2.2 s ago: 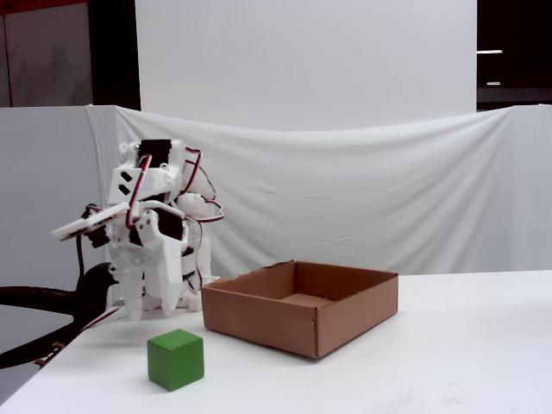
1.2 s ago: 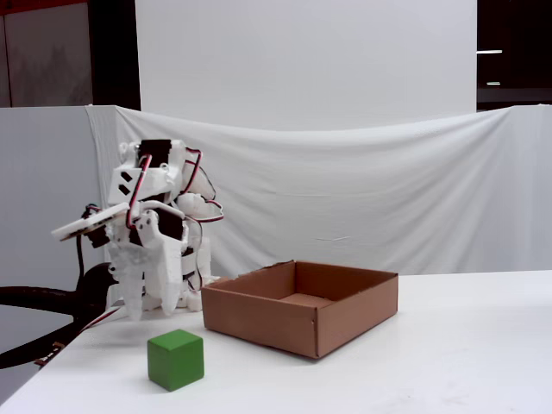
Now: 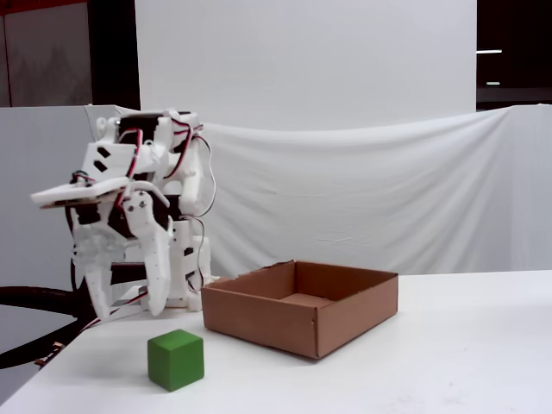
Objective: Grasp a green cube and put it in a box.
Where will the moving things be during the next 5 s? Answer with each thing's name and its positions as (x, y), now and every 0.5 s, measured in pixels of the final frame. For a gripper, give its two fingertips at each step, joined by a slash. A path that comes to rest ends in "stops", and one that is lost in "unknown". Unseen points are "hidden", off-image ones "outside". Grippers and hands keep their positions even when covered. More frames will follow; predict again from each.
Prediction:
green cube: (176, 360) (176, 360) (176, 360) (176, 360) (176, 360) (176, 360) (176, 360) (176, 360) (171, 362) (174, 349) (221, 301)
gripper: (104, 318)/(156, 314) (148, 309)/(199, 302) (154, 310)/(211, 300) (140, 327)/(205, 313) (135, 343)/(201, 328) (136, 353)/(204, 337) (143, 360)/(210, 342) (143, 374)/(209, 354) (145, 379)/(200, 362) (150, 365)/(201, 350) (198, 316)/(245, 304)

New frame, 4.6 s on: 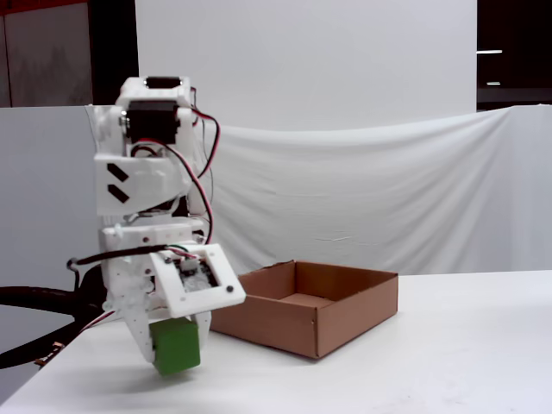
green cube: (175, 346) (233, 290) (270, 278) (301, 272) (312, 284) (314, 299) (316, 309) (316, 320) stops
gripper: (151, 361)/(202, 347) (210, 304)/(256, 293) (249, 292)/(291, 278) (283, 285)/(320, 269) (294, 297)/(331, 281) (296, 313)/(333, 295) (297, 323)/(336, 304) (298, 324)/(339, 305) (194, 265)/(249, 255) (147, 302)/(188, 298) (131, 319)/(165, 316)

